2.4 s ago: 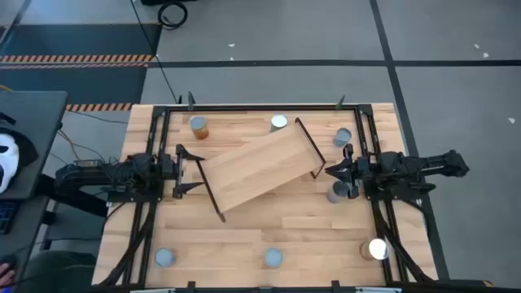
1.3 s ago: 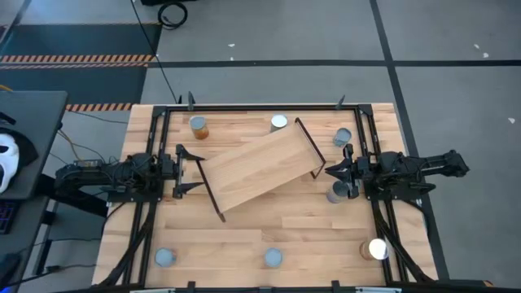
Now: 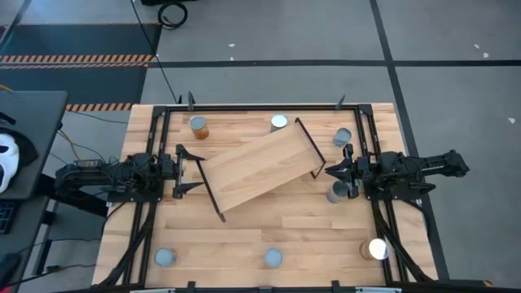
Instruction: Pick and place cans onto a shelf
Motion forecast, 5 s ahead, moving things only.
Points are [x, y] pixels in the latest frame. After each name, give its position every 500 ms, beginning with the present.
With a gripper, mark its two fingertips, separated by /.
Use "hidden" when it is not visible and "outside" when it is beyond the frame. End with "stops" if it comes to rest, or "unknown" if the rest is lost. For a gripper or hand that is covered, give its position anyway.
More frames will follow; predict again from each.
tin can with grey label: [338, 192] [338, 192] [338, 192] [338, 192] [338, 192] [338, 192] [338, 192] [339, 193] [320, 192] [306, 178] [301, 153]
robot's right gripper: [324, 170]/[324, 169] [336, 158]/[335, 156] [362, 136]/[361, 135] [349, 164]/[348, 155] [342, 190]/[341, 169] [339, 194]/[344, 174] [335, 198]/[340, 179] [337, 198]/[341, 181] [340, 209]/[340, 193] [297, 174]/[306, 158] [296, 158]/[308, 144]

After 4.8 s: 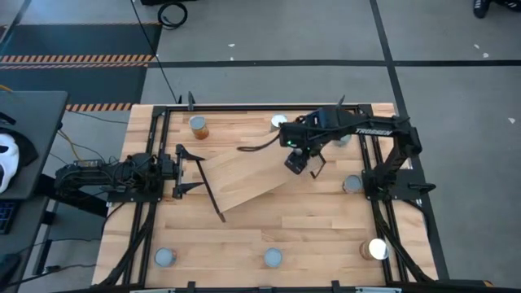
tin can with yellow-green label: [278, 126] [278, 126] [278, 126] [278, 126] [278, 126] [278, 126] [278, 125] [274, 115] [278, 121] [287, 132] [289, 133]
robot's left gripper: [205, 160]/[204, 183] [204, 160]/[204, 183] [191, 145]/[191, 170] [189, 126]/[191, 143] [191, 125]/[194, 140] [183, 116]/[192, 129] [179, 111]/[191, 127] [171, 103]/[185, 118] [170, 103]/[183, 117] [178, 109]/[187, 125] [180, 111]/[188, 126]
robot's right gripper: [296, 161]/[308, 147] [296, 162]/[309, 146] [288, 139]/[303, 124] [267, 111]/[284, 102] [269, 115]/[284, 106] [269, 121]/[283, 110] [271, 127]/[284, 118] [266, 111]/[279, 104] [277, 124]/[293, 118] [280, 130]/[296, 125] [279, 132]/[297, 127]

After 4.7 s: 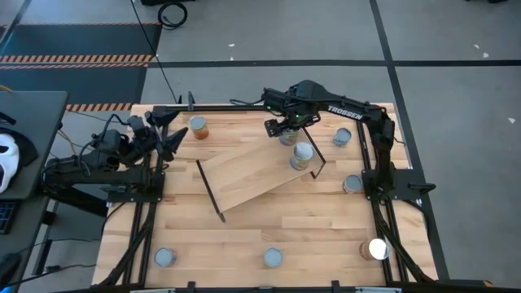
tin can with orange and red label: [199, 127] [199, 127] [199, 127] [199, 127] [199, 127] [200, 129] [217, 133] [243, 137] [259, 141] [265, 144] [266, 146]
robot's left gripper: [181, 112]/[189, 128] [183, 110]/[192, 124] [189, 109]/[206, 115] [187, 116]/[205, 116] [190, 121]/[208, 120] [192, 125]/[207, 124] [218, 117]/[231, 123] [254, 142]/[265, 156] [260, 132]/[268, 148] [265, 134]/[273, 150] [263, 135]/[272, 151]
robot's right gripper: [279, 133]/[298, 127] [280, 131]/[299, 125] [282, 104]/[299, 98] [291, 115]/[305, 101] [296, 123]/[306, 105] [298, 125]/[308, 105] [312, 123]/[320, 101] [321, 123]/[328, 100] [323, 137]/[327, 113] [325, 152]/[324, 127] [325, 156]/[324, 131]

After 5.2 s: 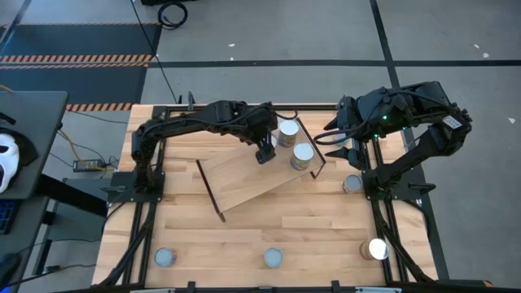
tin can with orange label: [374, 250] [374, 250] [374, 250] [374, 250] [374, 250] [374, 250] [374, 250] hidden hidden hidden [265, 190]
robot's left gripper: [262, 132]/[271, 149] [261, 130]/[268, 150] [245, 135]/[248, 160] [224, 164]/[225, 190] [212, 172]/[215, 199] [213, 165]/[218, 192] [218, 168]/[223, 195] [218, 170]/[223, 196] [214, 167]/[218, 194] [204, 155]/[209, 181] [204, 145]/[212, 171]
robot's right gripper: [326, 156]/[324, 131] [326, 174]/[324, 149] [352, 233]/[355, 211] [374, 261]/[371, 238] [379, 259]/[377, 236] [387, 264]/[385, 240] [389, 266]/[385, 242] [380, 273]/[377, 249] [370, 263]/[371, 244] [301, 231]/[310, 217] [271, 200]/[279, 184]

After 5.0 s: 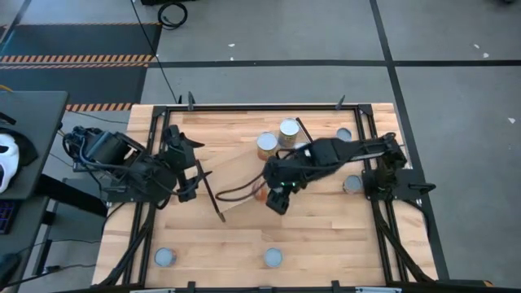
tin can with orange label: [265, 190] [271, 173] [276, 167] stops
robot's left gripper: [204, 145]/[212, 171] [205, 140]/[215, 164] [207, 137]/[216, 162] [197, 124]/[204, 150] [193, 126]/[197, 153] [192, 129]/[194, 156] [191, 128]/[193, 155] [191, 128]/[192, 155] [191, 129]/[192, 157] [190, 133]/[190, 162] [198, 159]/[191, 190]
robot's right gripper: [271, 200]/[279, 184] [276, 182]/[285, 167] [274, 179]/[287, 165] [273, 175]/[288, 163] [273, 176]/[287, 164] [274, 175]/[288, 164] [273, 173]/[290, 161] [274, 170]/[290, 159] [272, 172]/[288, 160] [272, 170]/[288, 158] [277, 177]/[289, 157]

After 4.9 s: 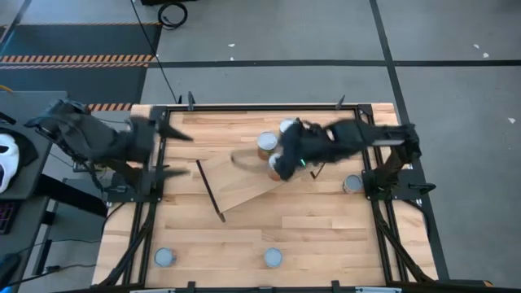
robot's left gripper: [194, 144]/[190, 175] [216, 202]/[208, 229] [214, 250]/[210, 278] [210, 271]/outside [221, 268]/outside [239, 260]/[245, 283] [252, 245]/[255, 266] [269, 248]/[268, 270] [280, 251]/[278, 273] [285, 252]/[283, 274] [288, 255]/[286, 273]
robot's right gripper: [276, 160]/[291, 145] [299, 247]/[296, 223] [297, 272]/[290, 250] [293, 279]/[291, 256] [286, 276]/[281, 255] [280, 267]/[276, 246] [300, 281]/[300, 256] [305, 277]/[306, 252] [307, 275]/[308, 252] [305, 272]/[307, 249] [306, 269]/[308, 246]

